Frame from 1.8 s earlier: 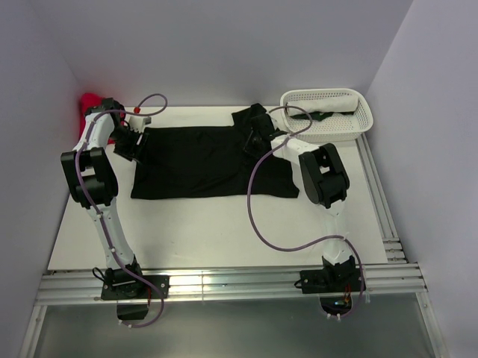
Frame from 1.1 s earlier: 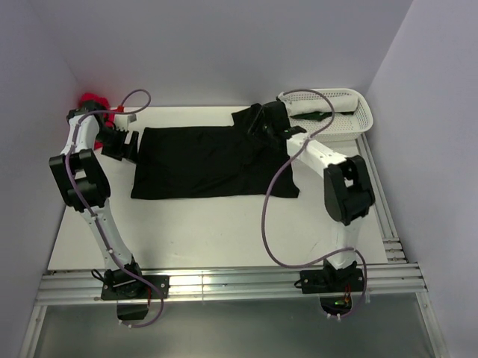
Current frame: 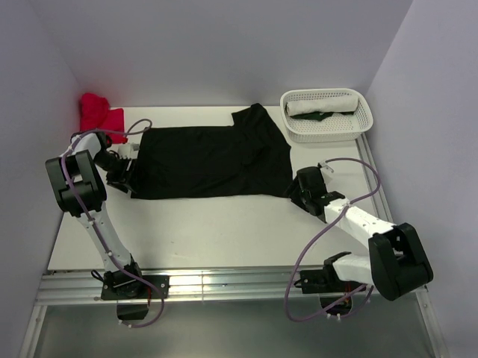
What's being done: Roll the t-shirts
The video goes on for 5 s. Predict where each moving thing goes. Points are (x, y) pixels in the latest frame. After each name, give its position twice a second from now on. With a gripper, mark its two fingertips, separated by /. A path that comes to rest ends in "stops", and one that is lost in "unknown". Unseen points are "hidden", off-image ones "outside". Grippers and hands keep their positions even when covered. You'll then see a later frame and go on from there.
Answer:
black t-shirt: (216, 159) (216, 159) (216, 159) (215, 163) (214, 177) (214, 183) stops
robot's left gripper: (129, 192)/(138, 192) (136, 193)/(138, 193) (138, 193)/(138, 193) (135, 196)/(135, 196) (127, 210)/(127, 210) (122, 215)/(129, 217) (108, 165)/(120, 170) (135, 141)/(147, 144) (138, 145)/(149, 148) (142, 147)/(150, 148) (146, 147)/(149, 148)
robot's right gripper: (287, 192)/(299, 201) (283, 192)/(294, 200) (286, 193)/(290, 196) (291, 199)/(291, 199) (287, 216)/(287, 216) (280, 223)/(291, 230) (284, 179)/(298, 189) (267, 132)/(281, 137) (264, 131)/(278, 135) (266, 134)/(276, 137) (267, 135)/(273, 136)

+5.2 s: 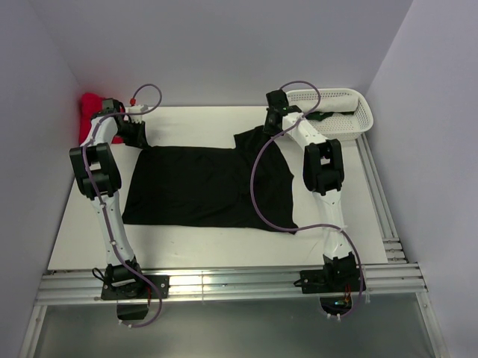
black t-shirt: (214, 184) (214, 184) (214, 185) (212, 188) (211, 193) (211, 195) stops
robot's left gripper: (148, 148)/(149, 148) (149, 147)/(149, 147) (147, 143)/(147, 143) (142, 146)/(142, 146) (136, 156)/(136, 156) (136, 164)/(136, 164) (137, 173)/(137, 173) (133, 176)/(139, 178) (122, 168)/(132, 171) (120, 161)/(130, 164) (121, 162)/(130, 165)
robot's right gripper: (268, 135)/(270, 136) (271, 138)/(271, 138) (273, 133)/(273, 133) (277, 144)/(277, 144) (282, 159)/(282, 159) (282, 173)/(282, 173) (283, 181)/(283, 181) (280, 186)/(286, 189) (275, 170)/(285, 174) (272, 172)/(281, 176) (277, 180)/(277, 180)

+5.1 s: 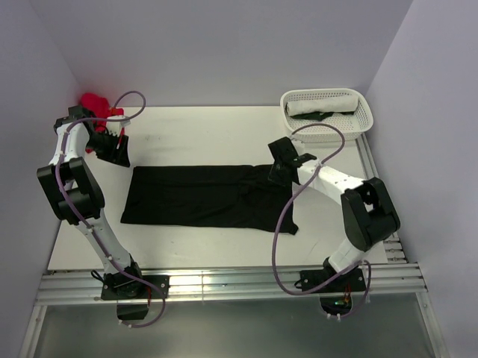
robot's left gripper: (121, 162)/(130, 165) (121, 162)/(130, 165) (121, 164)/(130, 167) (121, 165)/(130, 168) (121, 165)/(130, 168) (122, 165)/(130, 168) (123, 166)/(131, 169) (133, 168)/(142, 172) (188, 155)/(196, 166) (218, 160)/(226, 172) (227, 170)/(235, 182)
robot's right gripper: (275, 181)/(275, 181) (270, 204)/(270, 204) (265, 203)/(272, 205) (247, 184)/(259, 187) (251, 186)/(252, 187) (245, 193)/(248, 193) (237, 201)/(243, 203) (259, 195)/(263, 196) (268, 200)/(272, 201) (269, 201)/(269, 201) (280, 210)/(280, 210)

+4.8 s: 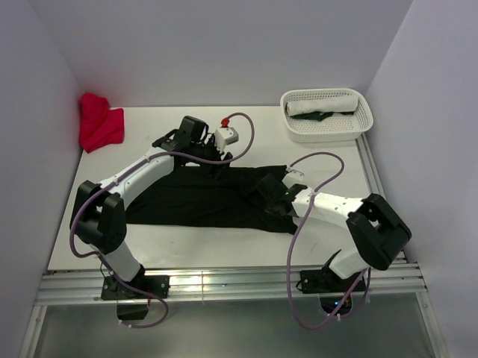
black t-shirt: (211, 197) (211, 197) (211, 197) (211, 197) (211, 197) (211, 197) (211, 197) (211, 197) (211, 197) (212, 197) (223, 199)
robot's left gripper: (223, 165)/(230, 177) (233, 181)/(240, 193) (243, 187)/(250, 200) (248, 191)/(250, 194) (245, 199)/(245, 199) (239, 211)/(239, 211) (246, 186)/(251, 196) (243, 177)/(249, 183) (248, 174)/(254, 180) (246, 159)/(254, 167) (183, 123)/(195, 128)
robot's right gripper: (276, 210)/(276, 210) (281, 210)/(281, 210) (286, 203)/(286, 203) (289, 203)/(289, 203) (291, 202)/(291, 202) (289, 201)/(289, 201) (284, 198)/(289, 202) (281, 197)/(294, 206) (277, 196)/(292, 204) (284, 199)/(285, 200) (297, 200)/(297, 200)

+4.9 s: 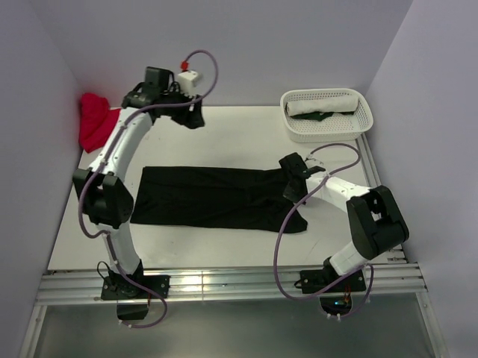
black t-shirt: (219, 198) (256, 200) (258, 200) stops
robot's left gripper: (195, 119)/(206, 125) (156, 153)/(166, 156) (165, 169)/(174, 170) (176, 173)/(183, 173) (183, 167)/(188, 168) (189, 174)/(193, 175) (188, 180)/(191, 181) (186, 185)/(190, 186) (185, 188)/(188, 189) (182, 193)/(186, 195) (173, 181)/(180, 183)
robot's right gripper: (294, 200)/(294, 200) (330, 200)/(331, 201) (309, 182)/(320, 189) (233, 187)/(243, 190) (232, 188)/(242, 191) (232, 189)/(242, 193) (232, 189)/(242, 192) (231, 189)/(241, 193) (231, 191)/(241, 195) (231, 193)/(241, 196) (222, 193)/(231, 196)

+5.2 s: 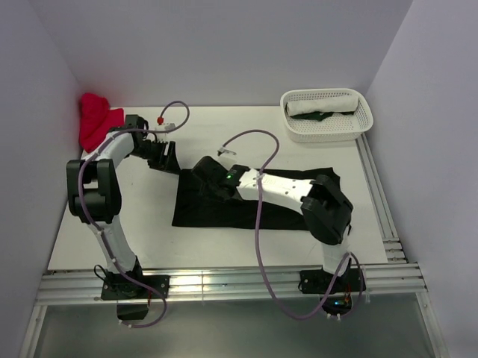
robot's left gripper: (173, 172)/(181, 173) (180, 181)/(187, 180) (182, 181)/(187, 180) (184, 179)/(188, 179) (185, 179)/(185, 179) (179, 179)/(179, 179) (178, 178)/(178, 178) (180, 178)/(180, 178) (187, 174)/(187, 174) (195, 176)/(195, 176) (195, 169)/(204, 173)
robot's right gripper: (204, 193)/(214, 196) (170, 212)/(181, 213) (169, 218)/(180, 218) (175, 222)/(185, 222) (177, 222)/(178, 222) (175, 223)/(175, 223) (175, 220)/(175, 220) (176, 217)/(176, 217) (187, 215)/(187, 215) (199, 220)/(199, 220) (198, 220)/(198, 220)

